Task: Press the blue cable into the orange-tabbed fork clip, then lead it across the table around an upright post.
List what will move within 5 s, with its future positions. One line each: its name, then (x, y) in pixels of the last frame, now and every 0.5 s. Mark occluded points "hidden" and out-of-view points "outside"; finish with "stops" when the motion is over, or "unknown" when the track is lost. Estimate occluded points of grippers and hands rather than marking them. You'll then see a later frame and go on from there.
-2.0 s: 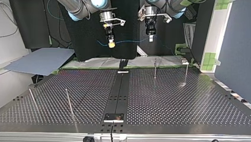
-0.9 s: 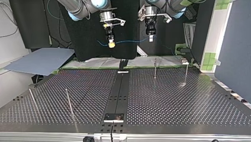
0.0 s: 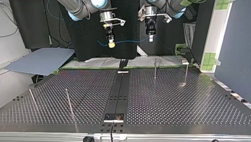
blue cable: (140, 41) (140, 41) (140, 41) (140, 41) (140, 41) (141, 40) (140, 40) (140, 38) (140, 40) (141, 45) (144, 45)
robot's left gripper: (151, 41) (151, 41) (151, 41) (151, 41) (151, 41) (152, 40) (152, 40) (152, 40) (151, 42) (152, 43) (157, 43)
robot's right gripper: (112, 45) (112, 45) (112, 45) (112, 45) (112, 45) (112, 45) (111, 46) (109, 42) (109, 45) (112, 55) (117, 55)

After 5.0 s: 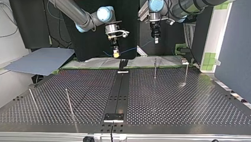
blue cable: (144, 45) (146, 49) (147, 52) (147, 54) (148, 56) (148, 57) (148, 60) (147, 60) (146, 64) stops
robot's left gripper: (157, 43) (160, 47) (158, 50) (159, 54) (160, 57) (161, 59) (162, 61) (163, 65) (165, 68) (166, 69) (167, 66)
robot's right gripper: (117, 55) (121, 56) (123, 55) (122, 58) (123, 60) (122, 60) (123, 61) (121, 62) (117, 67) (116, 70) (114, 70)

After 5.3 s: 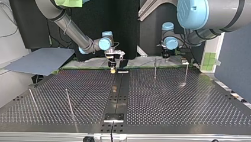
robot's left gripper: (166, 60) (164, 55) (162, 57) (163, 56) (162, 57) (161, 58) (161, 57) (159, 57) (158, 57) (154, 57) (146, 60)

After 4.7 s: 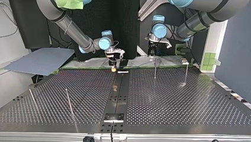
blue cable: (144, 64) (144, 64) (144, 64) (144, 64) (144, 64) (144, 66) (144, 67) (144, 67) stops
robot's left gripper: (151, 59) (145, 58) (146, 61) (145, 61) (145, 62) (145, 67) (146, 66) (145, 66) (145, 67) (145, 70) (144, 70)

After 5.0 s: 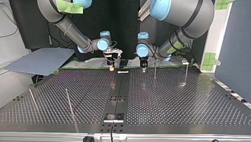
blue cable: (143, 69) (143, 68) (142, 68) (140, 70) (138, 73) (135, 78) (133, 82) (129, 90) (125, 97) (119, 102) (113, 105)
robot's left gripper: (144, 70) (144, 70) (144, 68) (139, 71) (135, 75) (136, 81) (135, 86) (134, 94) (128, 101) (121, 108) (114, 108)
robot's right gripper: (112, 68) (112, 68) (112, 69) (110, 74) (107, 80) (104, 86) (99, 94) (88, 103) (79, 104) (68, 107) (57, 107)

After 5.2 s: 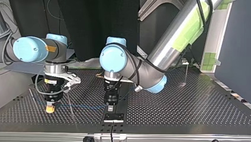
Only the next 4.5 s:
blue cable: (111, 105) (106, 105) (101, 105) (100, 102) (99, 99) (102, 94) (106, 90) (107, 89) stops
robot's left gripper: (111, 111) (104, 111) (96, 108) (91, 109) (85, 108) (88, 103) (92, 99) stops
robot's right gripper: (53, 107) (44, 107) (36, 107) (35, 104) (33, 103) (37, 99) (44, 95) (50, 90) (59, 81) (65, 72)

